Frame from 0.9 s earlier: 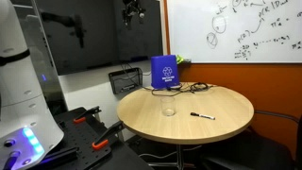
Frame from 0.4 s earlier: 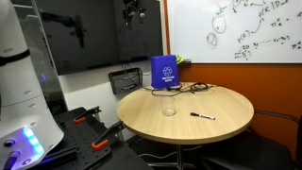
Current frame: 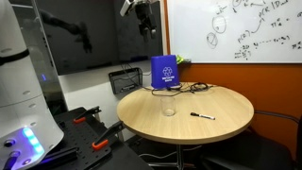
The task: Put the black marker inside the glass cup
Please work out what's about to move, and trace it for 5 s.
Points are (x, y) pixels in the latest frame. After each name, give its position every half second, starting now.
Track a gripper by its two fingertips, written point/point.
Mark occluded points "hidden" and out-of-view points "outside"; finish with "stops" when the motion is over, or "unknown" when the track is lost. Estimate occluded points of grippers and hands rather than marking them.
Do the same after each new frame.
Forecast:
black and white marker: (203, 116) (203, 116) (203, 116) (203, 116) (203, 116) (203, 116) (203, 115) (202, 113) (198, 107) (192, 98) (186, 90)
gripper: (154, 38)/(147, 41) (179, 70)/(175, 68) (187, 81)/(186, 78) (186, 87)/(188, 82) (195, 104)/(198, 97) (203, 116)/(206, 109) (210, 119)/(211, 115) (209, 117)/(210, 116) (210, 103)/(210, 103) (201, 88)/(202, 88) (192, 80)/(194, 80)

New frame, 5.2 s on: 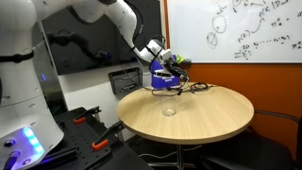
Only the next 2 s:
black and white marker: (184, 87) (176, 89) (173, 93) (172, 100) (164, 103)
gripper: (187, 81)/(188, 81) (180, 82)/(182, 82) (173, 84)/(174, 85) (176, 89)/(178, 90) (169, 84)/(174, 86)

